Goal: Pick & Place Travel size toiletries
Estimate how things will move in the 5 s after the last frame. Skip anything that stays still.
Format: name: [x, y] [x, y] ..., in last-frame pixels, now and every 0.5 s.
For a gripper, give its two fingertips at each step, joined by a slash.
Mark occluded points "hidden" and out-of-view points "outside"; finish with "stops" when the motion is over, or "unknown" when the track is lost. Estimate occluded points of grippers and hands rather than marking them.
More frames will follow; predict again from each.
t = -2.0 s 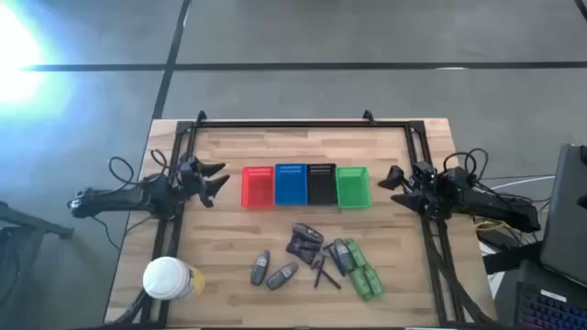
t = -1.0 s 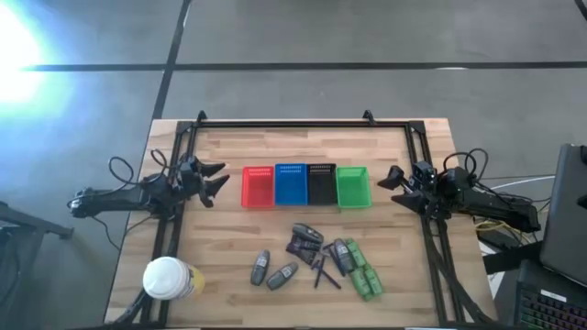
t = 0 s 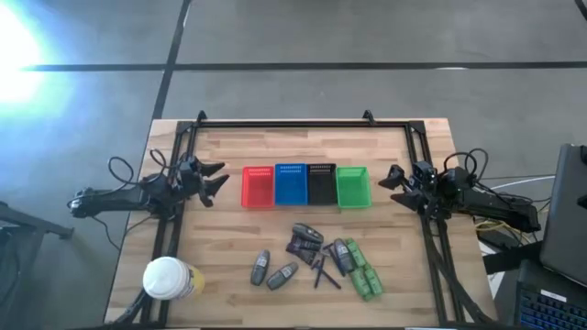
green travel bottle: [355, 252] [355, 252] [355, 252] [355, 252] [355, 252] [355, 252] hidden hidden hidden hidden [317, 183]
robot's right gripper: [389, 194]/[378, 182] [388, 172]/[378, 165] [405, 161]/[389, 157] [362, 226]/[371, 224] [355, 250]/[370, 241] [348, 259]/[363, 249] [359, 254]/[365, 250] [326, 193]/[331, 192] [314, 181]/[323, 180] [336, 200]/[352, 193] [368, 248]/[389, 242]

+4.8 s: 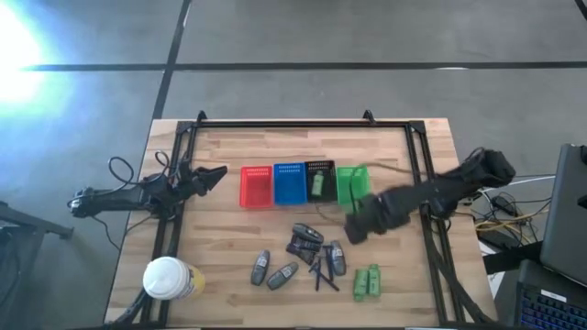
green travel bottle: [374, 280] [374, 280] [374, 280] [374, 280] hidden hidden [326, 183] stops
green travel bottle: [360, 285] [360, 285] [360, 285] [360, 285] [360, 285] [360, 285] [360, 285] [360, 285] [360, 285] [362, 283] [362, 271]
robot's left gripper: [227, 169]/[228, 172] [233, 183]/[231, 186] [235, 188]/[234, 190] stops
robot's right gripper: [362, 237]/[382, 230] [367, 247]/[388, 242] [375, 276]/[396, 274] [375, 290]/[392, 287] [376, 284]/[381, 282] [332, 197]/[338, 197] [318, 186]/[327, 185] [328, 202]/[343, 194] [357, 279]/[377, 273] [356, 289]/[371, 284] [356, 267]/[361, 265]

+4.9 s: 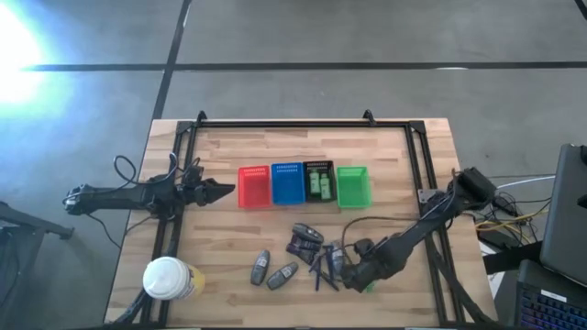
green travel bottle: [365, 278] [350, 244] [336, 211] [321, 177] stops
robot's left gripper: [235, 188]/[235, 190] [235, 188]/[235, 191] [235, 188]/[235, 190] [235, 188]/[235, 190] [236, 200]/[236, 202] [243, 225]/[249, 232] [257, 257]/[271, 267] [253, 271]/[271, 282] [252, 276]/[267, 285] [258, 268]/[268, 274] [253, 206]/[265, 207]
robot's right gripper: [361, 277]/[367, 275] [326, 195]/[331, 194] [314, 182]/[323, 180] [321, 195]/[335, 186] [343, 240]/[357, 228] [359, 233]/[380, 225] [369, 220]/[385, 208] [373, 219]/[387, 206] [372, 218]/[385, 204] stops

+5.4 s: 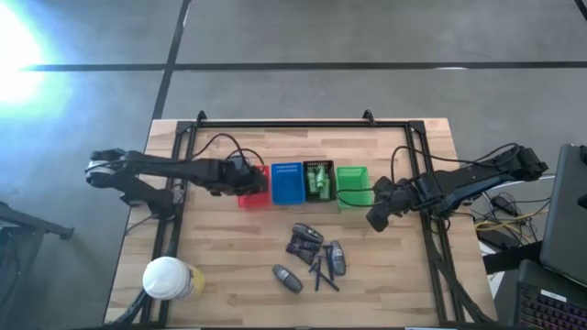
gray roll-on deodorant: [288, 279] [288, 279] [288, 279] hidden hidden hidden hidden hidden [250, 190] hidden hidden
robot's left gripper: [247, 187]/[259, 186] [262, 203]/[280, 208] [280, 263]/[291, 281] [302, 261]/[299, 283] [300, 267]/[292, 286] [298, 272]/[290, 290] [293, 273]/[290, 286] [266, 202]/[278, 207] [250, 178]/[261, 179] [254, 180]/[270, 183] [273, 223]/[284, 238]
robot's right gripper: [370, 215]/[383, 201] [371, 218]/[383, 203] [362, 222]/[369, 205] [359, 226]/[365, 208] [363, 225]/[370, 207] [363, 224]/[369, 205] [362, 223]/[369, 204] [361, 215]/[370, 199] [360, 213]/[370, 197] [362, 214]/[372, 197] [358, 239]/[368, 224]

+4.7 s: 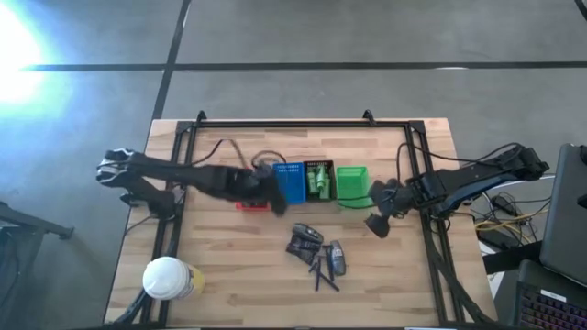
robot's left gripper: [274, 188]/[288, 197] [266, 231]/[277, 247] [295, 209]/[295, 229] [309, 218]/[306, 236] [306, 223]/[302, 240] [306, 226]/[303, 238] [298, 209]/[303, 220] [247, 200]/[259, 201] [241, 197]/[252, 198] [243, 193]/[256, 193] [246, 190]/[260, 190]
robot's right gripper: [365, 223]/[373, 206] [355, 240]/[368, 226] [363, 231]/[377, 217] [366, 210]/[381, 195] [365, 200]/[380, 185] [365, 199]/[380, 185] [366, 199]/[379, 183] [360, 190]/[374, 175] [358, 183]/[372, 169] stops

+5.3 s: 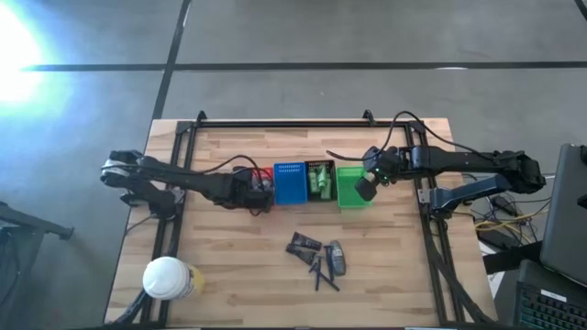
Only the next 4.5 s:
gray roll-on deodorant: [338, 258] [338, 258] [338, 258] [338, 258] hidden hidden hidden [336, 254] [321, 241] [298, 232]
robot's left gripper: [248, 191]/[263, 191] [258, 186]/[275, 196] [277, 209]/[282, 230] [296, 226]/[299, 246] [293, 234]/[299, 252] [265, 240]/[267, 261] [258, 236]/[259, 256] [263, 244]/[265, 264] [268, 220]/[278, 230] [263, 210]/[270, 213]
robot's right gripper: [358, 183]/[372, 168] [360, 185]/[373, 169] [358, 197]/[372, 184] [364, 228]/[380, 217] [352, 255]/[367, 243] [331, 266]/[349, 257] [337, 266]/[351, 257] [343, 264]/[349, 255] [328, 248]/[334, 240] [302, 243]/[307, 235]

